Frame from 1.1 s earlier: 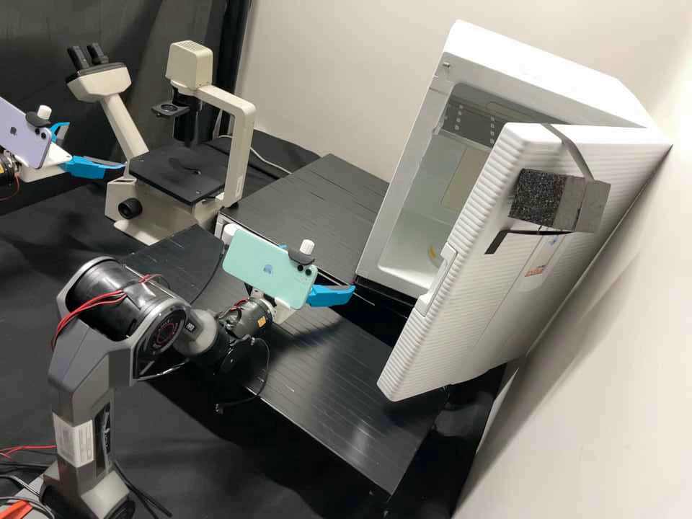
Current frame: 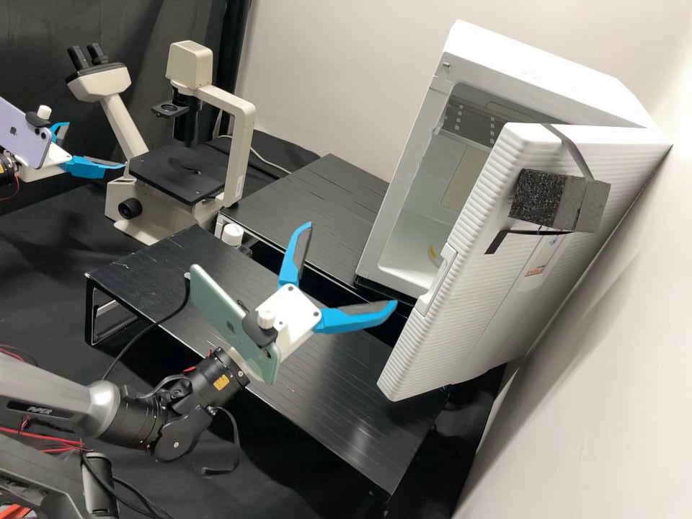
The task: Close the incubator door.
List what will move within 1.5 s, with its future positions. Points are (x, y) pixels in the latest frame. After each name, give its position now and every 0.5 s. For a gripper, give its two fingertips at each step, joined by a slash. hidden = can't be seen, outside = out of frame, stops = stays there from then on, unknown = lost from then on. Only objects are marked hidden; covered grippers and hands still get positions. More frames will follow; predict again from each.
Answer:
white incubator door: (517, 254) (517, 254) (511, 244) (500, 219)
right gripper: (397, 302)/(311, 222) (434, 370)/(365, 276) (420, 336)/(349, 257) (385, 275)/(306, 209)

